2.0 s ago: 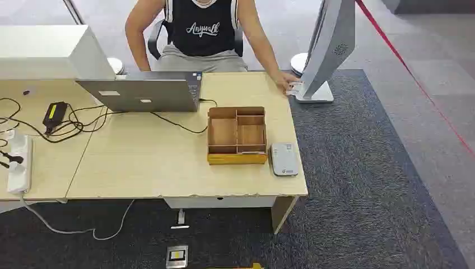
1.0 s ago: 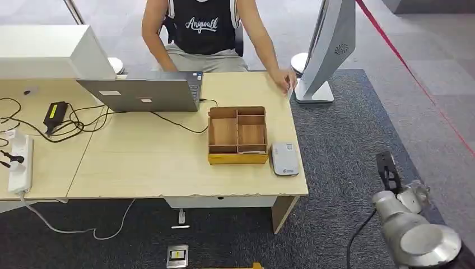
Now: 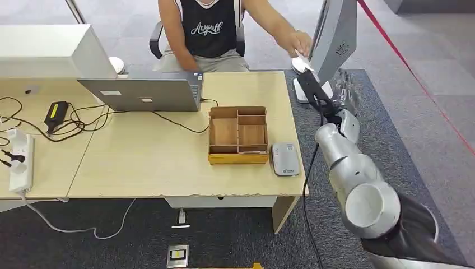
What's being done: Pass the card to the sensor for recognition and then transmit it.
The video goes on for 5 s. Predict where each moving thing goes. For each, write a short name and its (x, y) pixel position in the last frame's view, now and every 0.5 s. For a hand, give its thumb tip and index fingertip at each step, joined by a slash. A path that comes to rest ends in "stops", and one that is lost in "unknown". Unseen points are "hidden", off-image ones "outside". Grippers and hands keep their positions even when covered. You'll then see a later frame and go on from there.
white ID card: (303, 59) (292, 72) (286, 78) (279, 84) (279, 87) (281, 91) (285, 93) hidden hidden hidden hidden
robot hand: (334, 95)/(341, 71) (322, 95)/(331, 71) (305, 88)/(313, 62) (289, 82)/(296, 53) (283, 83)/(288, 62) (280, 88)/(287, 72) (281, 90)/(288, 76) (286, 100)/(293, 87) (292, 121)/(300, 109) (288, 132)/(295, 120) (285, 142)/(291, 130)
human hand on the right: (295, 55)/(304, 54) (284, 66)/(293, 68) (276, 71)/(284, 74) (269, 76)/(275, 81) (268, 78)/(275, 82) (270, 84)/(275, 89) (264, 95)/(271, 100) (263, 98)/(269, 101) (261, 101)/(266, 103) stops

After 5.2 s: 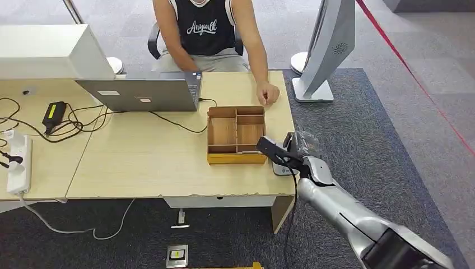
white ID card: hidden hidden (284, 148) hidden hidden hidden hidden hidden hidden hidden (261, 91)
robot hand: (284, 146)/(290, 134) (284, 147)/(290, 135) (283, 148)/(289, 137) (283, 136)/(289, 124) (277, 95)/(284, 81) (253, 81)/(258, 65) (245, 82)/(250, 63) (242, 85)/(247, 64) (249, 83)/(250, 53) (245, 102)/(238, 70) (250, 129)/(241, 97)
human hand on the right: (261, 101)/(266, 104) (261, 101)/(266, 104) (261, 101)/(266, 104) (261, 101)/(266, 104) (259, 94)/(266, 98) (245, 84)/(253, 86) (240, 81)/(248, 83) (237, 79)/(246, 82) (258, 77)/(266, 80) (259, 81)/(271, 88) (258, 85)/(278, 94)

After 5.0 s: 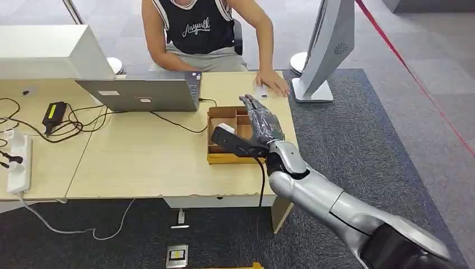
robot hand: (250, 129)/(241, 97) (251, 136)/(243, 107) (252, 143)/(245, 116) (253, 150)/(246, 125) (257, 151)/(254, 126) (255, 148)/(253, 123) (252, 147)/(249, 122) (254, 148)/(251, 123) (255, 149)/(253, 124) (251, 150)/(251, 128) (247, 150)/(248, 133)

